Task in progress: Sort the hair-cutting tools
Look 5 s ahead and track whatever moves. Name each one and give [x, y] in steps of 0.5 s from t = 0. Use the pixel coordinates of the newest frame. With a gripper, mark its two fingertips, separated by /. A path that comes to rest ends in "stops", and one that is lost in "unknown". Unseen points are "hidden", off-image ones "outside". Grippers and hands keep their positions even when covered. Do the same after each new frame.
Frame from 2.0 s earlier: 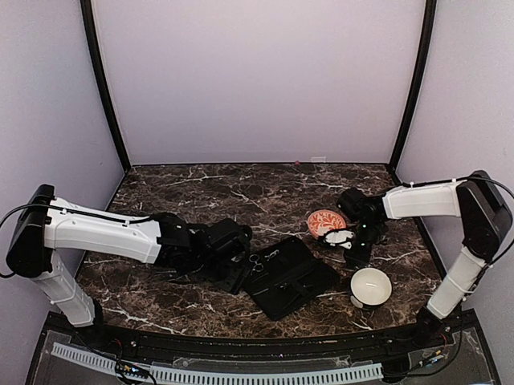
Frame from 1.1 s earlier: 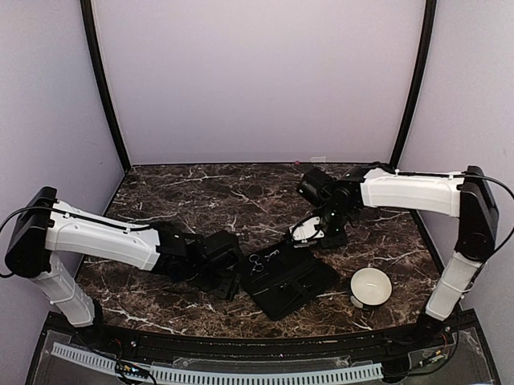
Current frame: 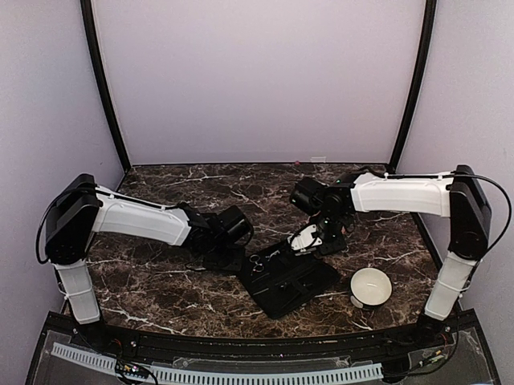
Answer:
black zip tool case: [289, 276] [271, 277] stops
silver hair scissors: [263, 259] [248, 258] stops
robot's left gripper: [235, 268]/[235, 268] [220, 264]/[220, 264] [222, 265]/[222, 265] [223, 262]/[223, 262] stops
robot's right gripper: [323, 248]/[322, 245] [318, 253]/[317, 250] [310, 253]/[309, 250] [302, 248]/[301, 245] [295, 254]/[294, 251] [287, 261]/[286, 258] [279, 265]/[276, 259] [296, 244]/[294, 236] [299, 249]/[297, 241] [299, 256]/[297, 250] [291, 258]/[289, 254]

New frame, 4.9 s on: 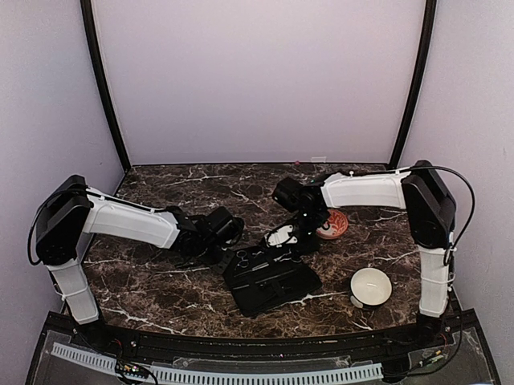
black zip tool case: [270, 276] [270, 276] [270, 276] [270, 276] [270, 276] [270, 276] [270, 276] [270, 276] [268, 274] [258, 262] [256, 259]
silver hair scissors: [251, 256] [251, 256] [251, 256] [251, 256] [251, 256] [251, 256] [251, 256] [251, 256] [251, 253] [246, 239] [244, 236]
silver hair scissors: [277, 261] [271, 261] [270, 260] [270, 260] [270, 260] [270, 260] [270, 260] [270, 260] [269, 258] [263, 249] [261, 247]
robot's left gripper: [224, 261]/[224, 261] [224, 261]/[224, 261] [224, 261]/[224, 261] [224, 261]/[224, 261] [216, 237]/[233, 246] [223, 235]/[237, 242] [223, 249]/[232, 257] [226, 255]/[229, 258] [228, 252]/[228, 252] [223, 227]/[223, 228] [221, 229]/[221, 229]
robot's right gripper: [295, 258]/[294, 253] [284, 262]/[282, 257] [281, 262]/[279, 256] [281, 262]/[278, 252] [290, 233]/[290, 216] [305, 244]/[313, 217] [314, 225]/[324, 193] [309, 254]/[313, 227] [307, 258]/[310, 234] [297, 241]/[303, 220] [273, 219]/[275, 197]

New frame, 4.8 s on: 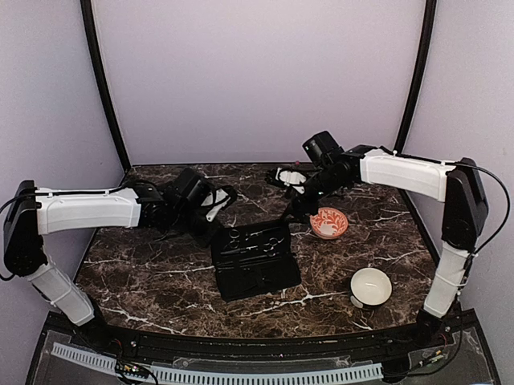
black zip tool case: [255, 259] [256, 260] [255, 264] [256, 274] [256, 274] [256, 274] [241, 274] [230, 274] stops
silver hair scissors: [244, 236] [245, 236] [243, 248] hidden hidden hidden hidden hidden hidden hidden hidden
robot's left gripper: [220, 231]/[220, 231] [222, 230]/[222, 230] [221, 226]/[226, 231] [221, 211]/[233, 221] [256, 270]/[256, 270] [260, 271]/[260, 271] [241, 270]/[245, 273] [218, 276]/[220, 277] [220, 279]/[220, 279] [219, 279]/[219, 279] [219, 276]/[227, 282]
robot's right gripper: [281, 221]/[286, 198] [274, 237]/[273, 223] [277, 255]/[274, 242] [286, 270]/[282, 251] [312, 235]/[323, 207] [304, 263]/[307, 242] [287, 280]/[286, 266] [283, 273]/[282, 256] [277, 266]/[277, 256] [270, 260]/[270, 255] [270, 260]/[270, 259]

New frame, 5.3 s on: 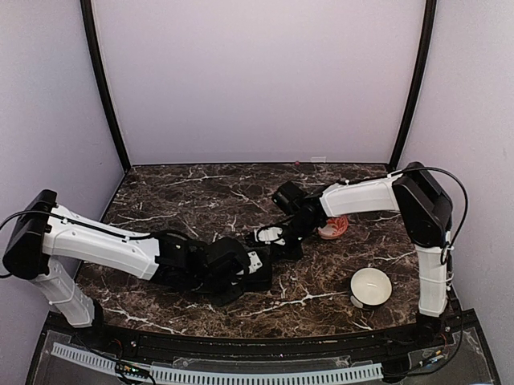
black zip tool case: [231, 274] [235, 273] [238, 272] [242, 271] [243, 271] [243, 269] [243, 269] [243, 269] [243, 262] [243, 250] [240, 254]
robot's left gripper: [236, 277]/[241, 287] [245, 279]/[245, 281] [246, 280]/[247, 281] [251, 280]/[252, 281] [253, 278]/[254, 278] [255, 276]/[255, 276] [255, 276]/[255, 276] [254, 273]/[257, 277] [219, 245]/[239, 263] [201, 246]/[224, 258] [211, 253]/[229, 257]
robot's right gripper: [272, 261]/[272, 260] [272, 259]/[272, 259] [277, 260]/[277, 259] [286, 265]/[286, 264] [291, 258]/[291, 258] [288, 255]/[288, 255] [296, 265]/[296, 264] [292, 284]/[292, 283] [292, 261]/[293, 261] [283, 236]/[284, 235] [278, 237]/[278, 236]

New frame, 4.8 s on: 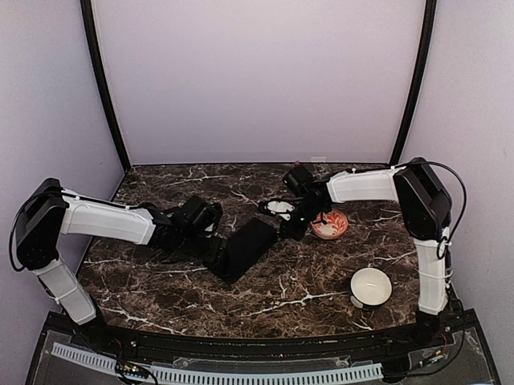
black zip tool case: [243, 250] [233, 261] [231, 262] [231, 262] [231, 262] [231, 262] [231, 262] [235, 262] [240, 261] stops
robot's left gripper: [207, 249]/[227, 255] [205, 275]/[218, 278] [210, 256]/[228, 264] [231, 263]/[231, 263] [233, 262]/[233, 262] [232, 261]/[232, 261] [205, 258]/[216, 261] [193, 281]/[198, 282] [232, 289]/[236, 291] [223, 265]/[234, 272] [219, 227]/[239, 234]
robot's right gripper: [281, 237]/[281, 236] [266, 240]/[266, 240] [262, 237]/[263, 237] [263, 240]/[263, 240] [269, 247]/[269, 247] [261, 273]/[262, 272] [261, 273]/[261, 273] [265, 269]/[265, 268] [272, 262]/[272, 261] stops

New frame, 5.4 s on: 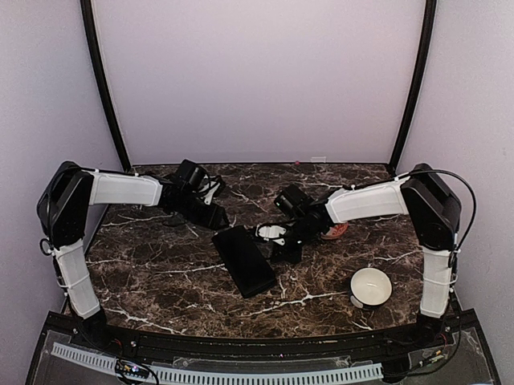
black zip tool case: [244, 261] [244, 261] [244, 261] [245, 261] [247, 262] [250, 262] [255, 264] [259, 263] [261, 260] [258, 257] [255, 252]
robot's left gripper: [216, 222]/[229, 226] [230, 226]/[237, 228] [236, 229]/[238, 229] [236, 228]/[236, 228] [234, 232]/[240, 233] [238, 232]/[239, 232] [239, 232]/[239, 232] [234, 237]/[235, 237] [233, 237]/[233, 237] [218, 246]/[218, 246] [194, 251]/[206, 252]
robot's right gripper: [273, 260]/[273, 259] [272, 260]/[273, 260] [272, 260]/[272, 260] [275, 261]/[275, 260] [278, 260]/[278, 259] [279, 262]/[279, 261] [289, 260]/[289, 259] [296, 260]/[296, 259] [312, 261]/[312, 260] [309, 247]/[309, 246] [291, 240]/[291, 240]

